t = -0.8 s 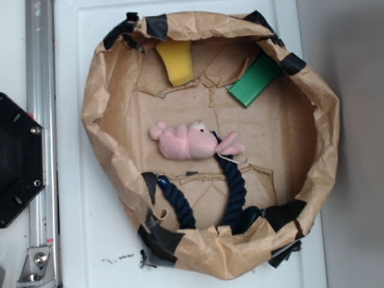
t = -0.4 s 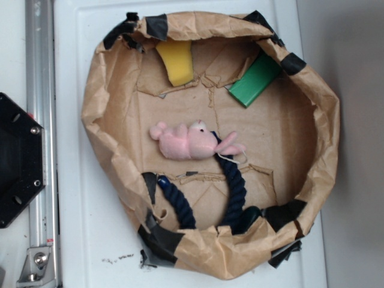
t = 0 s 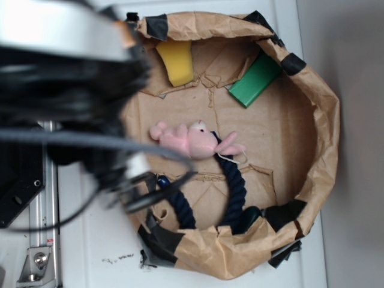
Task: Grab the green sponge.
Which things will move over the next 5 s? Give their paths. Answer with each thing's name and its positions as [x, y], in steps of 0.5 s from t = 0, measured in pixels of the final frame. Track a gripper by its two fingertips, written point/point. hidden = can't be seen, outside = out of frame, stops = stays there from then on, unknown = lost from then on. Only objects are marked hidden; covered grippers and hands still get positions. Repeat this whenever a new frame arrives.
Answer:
black robot gripper: [108, 141]/[99, 90] [200, 126]/[201, 70] [200, 120]/[216, 69] [176, 116]/[208, 73] [161, 111]/[202, 73] [158, 104]/[199, 70] [157, 88]/[198, 62] [154, 76]/[197, 58] [160, 68]/[191, 58] [182, 80]/[201, 71] [205, 104]/[224, 92]

